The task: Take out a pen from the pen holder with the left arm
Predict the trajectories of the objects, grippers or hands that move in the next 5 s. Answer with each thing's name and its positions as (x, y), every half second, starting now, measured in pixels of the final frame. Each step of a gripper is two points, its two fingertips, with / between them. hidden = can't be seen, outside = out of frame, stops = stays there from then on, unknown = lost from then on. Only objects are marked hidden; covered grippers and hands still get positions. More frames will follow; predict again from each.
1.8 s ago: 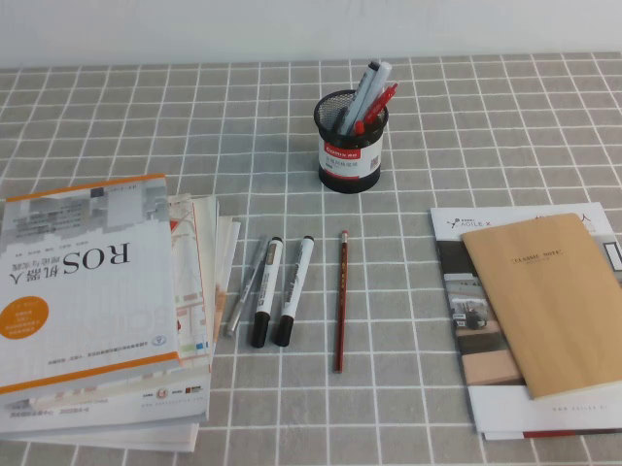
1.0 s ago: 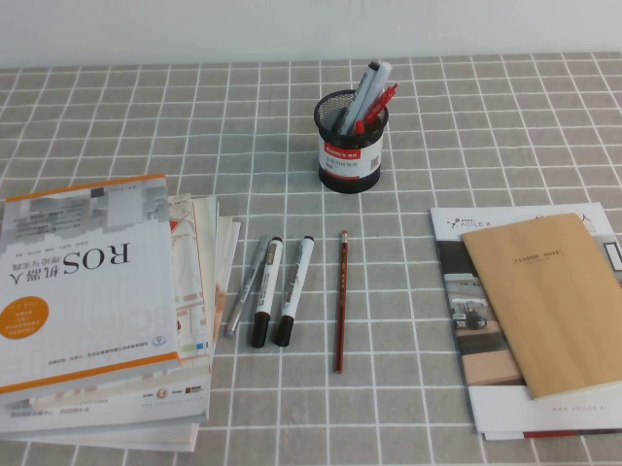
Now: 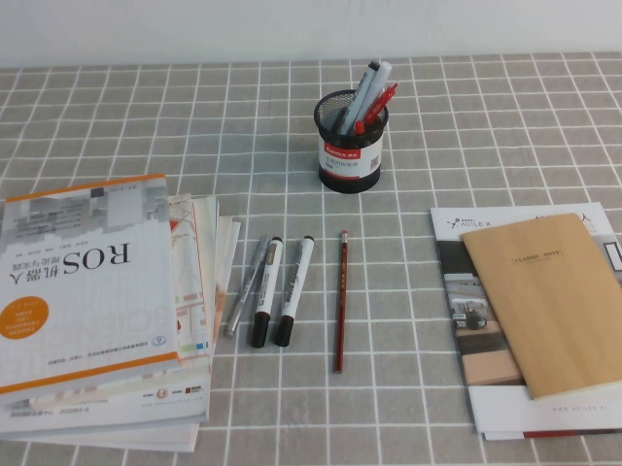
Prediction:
black pen with red cap: (352, 149) (352, 149) (352, 149) (352, 149) (352, 149) (352, 149) (352, 149) (352, 149) (349, 127) (344, 99) (297, 162)
black robot gripper: outside outside outside (194, 168)/(190, 123) (315, 161)/(318, 129) (348, 180)/(360, 144) (360, 176)/(376, 133) (362, 171)/(378, 130) (363, 107)/(373, 88) (342, 71)/(354, 56) (296, 124)/(309, 112)

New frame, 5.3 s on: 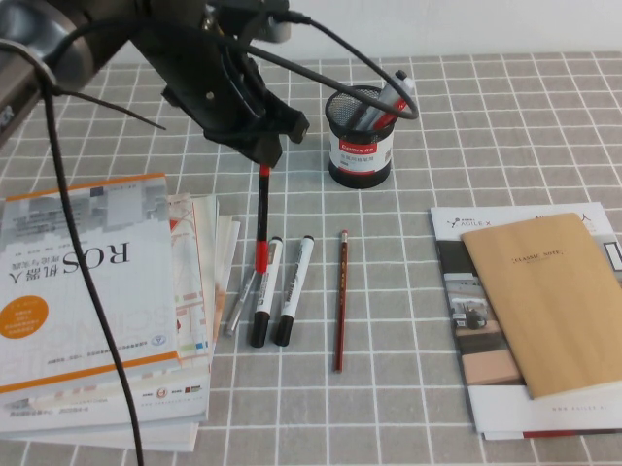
black pen with red cap: (262, 214) (262, 254) (259, 298) stops
white marker with black cap: (267, 291) (294, 294) stops
white marker with black cap: (294, 291) (311, 293) stops
black robot gripper: (264, 167)/(278, 158) (265, 202)/(280, 196) (258, 228)/(280, 229) (247, 152)/(278, 152) (220, 181)/(248, 155) (165, 382)/(159, 318) (80, 458)/(105, 423) (44, 447)/(78, 402) outside outside outside

